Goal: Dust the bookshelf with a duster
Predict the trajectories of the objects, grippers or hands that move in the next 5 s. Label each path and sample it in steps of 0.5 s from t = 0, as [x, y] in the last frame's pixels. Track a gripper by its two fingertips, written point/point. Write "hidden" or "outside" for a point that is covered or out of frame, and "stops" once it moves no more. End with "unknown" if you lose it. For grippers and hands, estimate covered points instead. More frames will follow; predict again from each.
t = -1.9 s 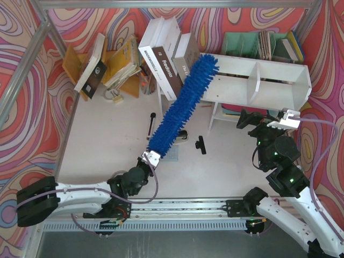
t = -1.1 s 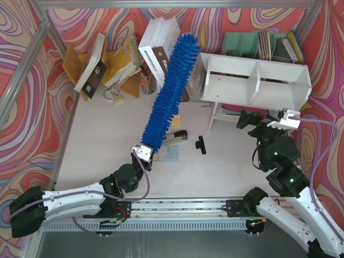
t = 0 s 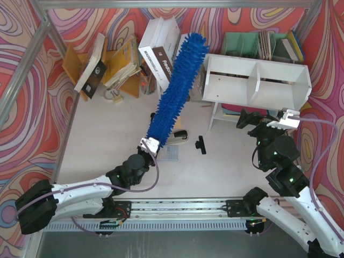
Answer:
blue fluffy duster: [175, 95] [177, 94] [185, 109] [182, 100] [186, 110] [178, 95] [181, 105] [179, 108] [167, 92] [150, 84] [150, 87]
robot's left gripper: [154, 143]/[159, 146] [154, 141]/[158, 144] [156, 151]/[160, 154] [157, 144]/[161, 147] [159, 152]/[163, 155] [155, 141]/[160, 144] [157, 150]/[161, 153] [155, 155]/[159, 158] [150, 142]/[155, 144] [146, 137]/[151, 139] [149, 139]/[154, 140]

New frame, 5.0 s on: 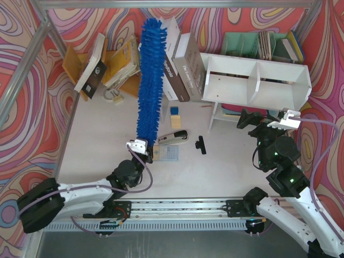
blue fluffy duster: [150, 88] [153, 95] [170, 97] [186, 99] [187, 96] [189, 99] [187, 91] [192, 97] [162, 69] [117, 50] [128, 59]
robot's left gripper: [149, 139]/[154, 141] [153, 142]/[158, 144] [149, 139]/[154, 142] [149, 136]/[153, 139] [146, 130]/[150, 134] [150, 135]/[154, 138] [151, 131]/[155, 134] [157, 137]/[161, 140] [142, 116]/[147, 118] [129, 110]/[135, 110] [133, 123]/[139, 123]

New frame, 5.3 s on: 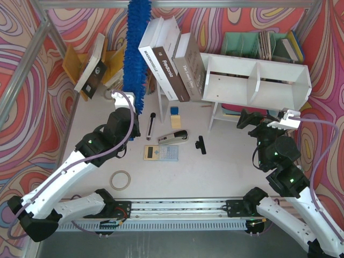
blue fluffy duster: [136, 64] [143, 77] [143, 77] [142, 75] [144, 80] [147, 88] [147, 91] [145, 89] [144, 88] [147, 90] [150, 96]
robot's left gripper: [133, 121]/[139, 122] [140, 127]/[145, 128] [136, 126]/[142, 127] [139, 133]/[144, 134] [137, 130]/[143, 130] [142, 138]/[147, 139] [142, 136]/[147, 136] [144, 146]/[149, 146] [142, 139]/[147, 139] [146, 144]/[151, 145] [148, 143]/[153, 143]

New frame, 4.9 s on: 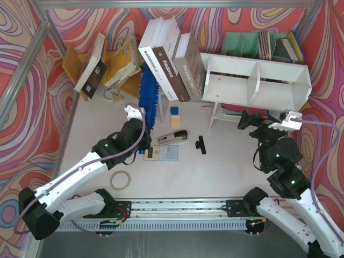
blue fluffy duster: [148, 92] [152, 102] [151, 96] [152, 98] [153, 99] [153, 101] [153, 101] [154, 104] [154, 107] stops
robot's left gripper: [146, 139]/[151, 139] [149, 149]/[154, 149] [148, 134]/[153, 135] [150, 149]/[154, 150] [151, 138]/[156, 138] [151, 151]/[156, 151] [150, 140]/[155, 141] [150, 153]/[155, 154] [149, 148]/[153, 148] [149, 157]/[154, 157] [147, 155]/[152, 155]

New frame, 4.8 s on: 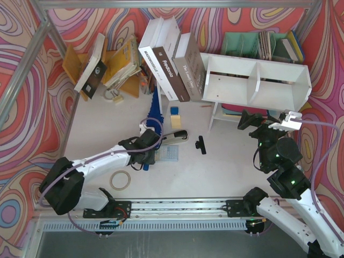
blue fluffy duster: [155, 116] [150, 101] [152, 106] [149, 99] [155, 116] [151, 103] [124, 83] [95, 62] [151, 58] [212, 72] [221, 96]
robot's left gripper: [148, 160]/[153, 161] [149, 149]/[154, 149] [151, 163]/[156, 163] [149, 148]/[153, 147] [151, 161]/[155, 161] [148, 152]/[153, 152] [134, 130]/[139, 130] [120, 116]/[125, 116] [166, 116]/[170, 117] [203, 142]/[208, 143] [202, 155]/[207, 156]
robot's right gripper: [245, 110]/[267, 115] [245, 110]/[267, 115] [245, 110]/[267, 115] [245, 110]/[267, 115] [245, 110]/[267, 115] [245, 110]/[267, 115] [245, 110]/[267, 115] [249, 109]/[271, 115] [256, 101]/[277, 109] [255, 97]/[276, 107] [253, 98]/[274, 108]

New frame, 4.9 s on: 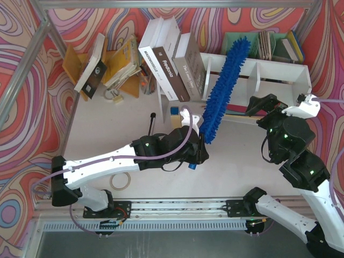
blue fluffy duster: [222, 96] [215, 98] [212, 99] [210, 102] [214, 115] [223, 110] [222, 102] [222, 108] [216, 108] [223, 111] [221, 115]
robot's left gripper: [204, 154]/[209, 156] [197, 155]/[202, 156] [194, 157]/[200, 158] [189, 157]/[194, 159] [188, 167]/[193, 169] [195, 164]/[201, 166] [196, 157]/[201, 159] [199, 164]/[204, 166] [189, 162]/[195, 164] [192, 163]/[198, 166] [190, 166]/[195, 169]

